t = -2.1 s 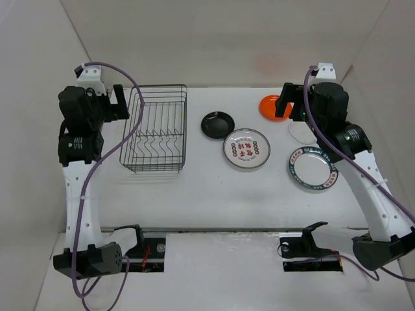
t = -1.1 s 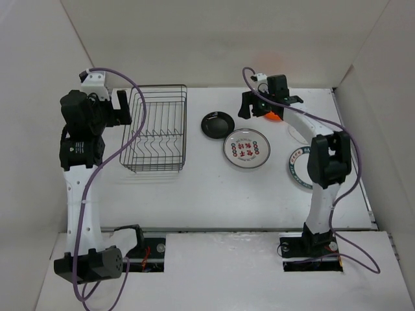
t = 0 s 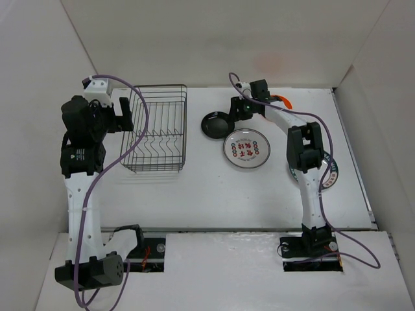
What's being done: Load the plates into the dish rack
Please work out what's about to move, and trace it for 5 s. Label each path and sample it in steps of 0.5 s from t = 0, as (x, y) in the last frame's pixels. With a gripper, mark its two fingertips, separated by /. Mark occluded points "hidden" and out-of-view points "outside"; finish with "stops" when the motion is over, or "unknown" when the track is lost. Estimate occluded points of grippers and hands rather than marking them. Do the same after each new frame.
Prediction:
small black plate: (218, 125) (216, 126) (214, 126) (211, 111) (205, 94) (188, 108) (176, 108) (125, 111) (113, 123) (120, 121) (122, 125)
robot's left gripper: (100, 110)/(130, 112) (101, 112)/(131, 114) (102, 112)/(131, 114) (110, 106)/(137, 108) (152, 91)/(171, 99) (170, 100)/(174, 102) (165, 101)/(166, 101) (107, 109)/(109, 110) (98, 121)/(100, 121) (107, 119)/(108, 118) (107, 123)/(109, 123)
robot's right gripper: (227, 121)/(234, 120) (228, 124)/(232, 123) (229, 124)/(229, 124) (232, 108)/(232, 108) (214, 93)/(214, 93) (205, 100)/(205, 100) (197, 102)/(206, 97) (208, 105)/(227, 103) (214, 110)/(235, 108) (217, 116)/(238, 114) (218, 115)/(239, 113)

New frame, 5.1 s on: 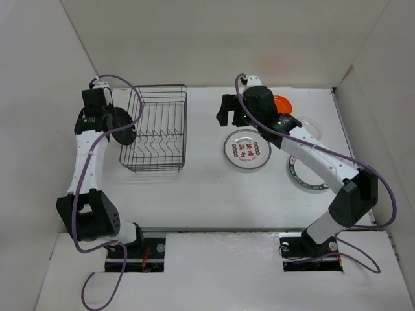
small black plate: (123, 126) (127, 131) (132, 135) (137, 139) stops
small orange plate: (276, 108) (276, 108) (276, 108) (276, 108) (276, 108) (276, 108) (276, 108) (268, 97) (261, 85) (227, 78) (206, 95)
robot's left gripper: (108, 124)/(109, 124) (111, 130)/(113, 130) (116, 129)/(122, 129) (111, 121)/(136, 121) (128, 112)/(151, 117) (128, 113)/(151, 118) (128, 114)/(151, 119) (127, 115)/(149, 119) (122, 115)/(145, 117) (151, 85)/(167, 93) (175, 93)/(182, 97)
robot's right gripper: (218, 115)/(239, 113) (218, 120)/(239, 117) (219, 120)/(240, 118) (263, 97)/(281, 101) (278, 106)/(292, 113) (281, 95)/(295, 102) (282, 105)/(294, 111) (287, 110)/(289, 111) (284, 108)/(284, 108) (249, 73)/(249, 73) (220, 95)/(220, 95)

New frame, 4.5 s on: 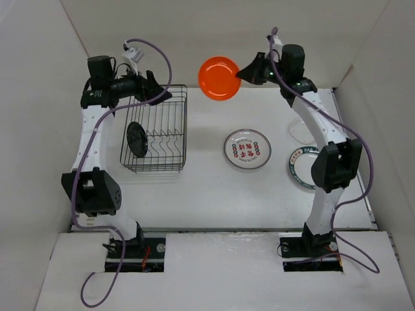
small orange plate: (219, 78) (204, 97) (191, 105) (159, 96) (138, 112) (137, 127) (139, 131) (142, 136) (145, 139) stops
robot's left gripper: (158, 86)/(171, 94) (175, 92)/(182, 97) (179, 97)/(179, 97) (153, 88)/(154, 88) (120, 109)/(122, 109) (124, 115)/(126, 115) (127, 115)/(128, 116) (130, 123)/(134, 124) (123, 116)/(146, 119) (136, 91)/(161, 97) (146, 95)/(169, 102)
robot's right gripper: (238, 74)/(238, 74) (219, 95)/(219, 95) (206, 98)/(206, 98) (203, 98)/(218, 95) (207, 110)/(227, 107) (213, 111)/(234, 108) (214, 112)/(235, 110) (214, 113)/(235, 110) (239, 111)/(259, 111) (315, 122)/(331, 135) (310, 134)/(323, 145)

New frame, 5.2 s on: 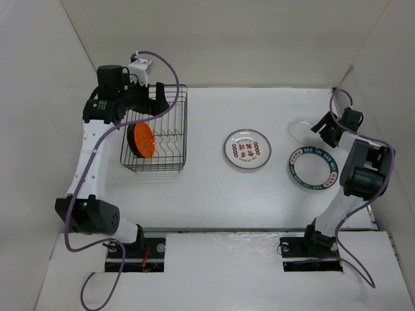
clear glass plate: (305, 131) (305, 131) (293, 126) (241, 107) (213, 99) (200, 96) (153, 89) (142, 122) (145, 128) (148, 132) (152, 139)
robot's left gripper: (146, 98)/(169, 106) (142, 99)/(164, 106) (143, 101)/(164, 107) (172, 85)/(188, 95) (185, 92)/(198, 99) (191, 94)/(192, 94) (140, 91)/(141, 91) (129, 119)/(130, 119) (134, 122)/(135, 122) (138, 127)/(139, 127) (134, 123)/(148, 124)
robot's right gripper: (312, 129)/(324, 139) (315, 134)/(322, 140) (316, 135)/(316, 135) (247, 91)/(247, 91) (232, 96)/(232, 96) (214, 96)/(227, 97) (221, 100)/(240, 103) (224, 108)/(244, 110) (228, 111)/(248, 113) stops

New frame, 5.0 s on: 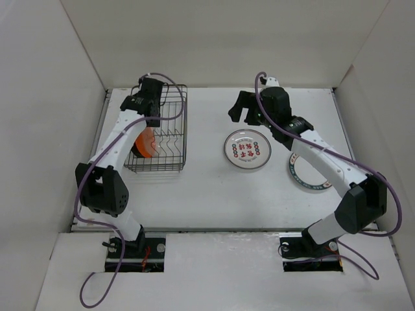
white plate with red characters: (247, 149) (247, 149) (247, 149) (247, 149) (242, 145) (211, 125) (210, 119) (214, 115) (220, 111) (208, 114) (186, 110)
robot's left gripper: (134, 123)/(148, 124) (139, 93)/(166, 97) (143, 97)/(169, 104) (139, 98)/(165, 104) (148, 99)/(172, 105) (188, 99)/(203, 108) (194, 102)/(207, 110) (194, 100)/(207, 109) (185, 93)/(199, 101) (198, 104)/(199, 104) (172, 103)/(173, 104)
robot's right gripper: (231, 111)/(251, 113) (266, 127)/(282, 128) (261, 139)/(272, 140) (264, 143)/(270, 145) (262, 142)/(262, 142) (234, 119)/(234, 119) (232, 111)/(232, 111) (238, 109)/(238, 109) (246, 105)/(246, 105) (240, 107)/(240, 107) (239, 103)/(256, 103)

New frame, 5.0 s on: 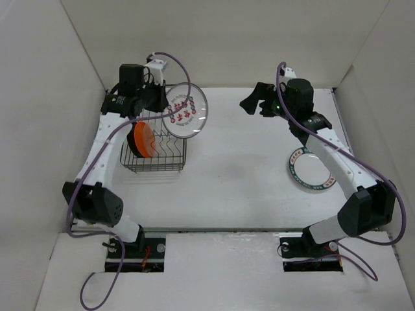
white plate with red characters: (185, 110) (148, 110) (148, 122) (150, 122) (154, 120) (159, 130) (165, 133) stops
robot's left gripper: (166, 102)/(167, 102) (128, 113)/(130, 113) (135, 118)/(136, 118) (137, 117)/(138, 117) (139, 114)/(140, 114) (144, 122)/(146, 122) (138, 114)/(162, 116) (147, 89)/(174, 95) (167, 93)/(189, 102) (169, 88)/(191, 97) (172, 89)/(193, 98)
robot's right gripper: (241, 103)/(258, 104) (250, 110)/(271, 113) (251, 111)/(272, 113) (250, 115)/(270, 117) (249, 115)/(269, 117) (248, 116)/(269, 118) (286, 123)/(306, 130) (317, 151)/(330, 169) (315, 166)/(324, 186) (308, 176)/(317, 196) (308, 180)/(316, 198)

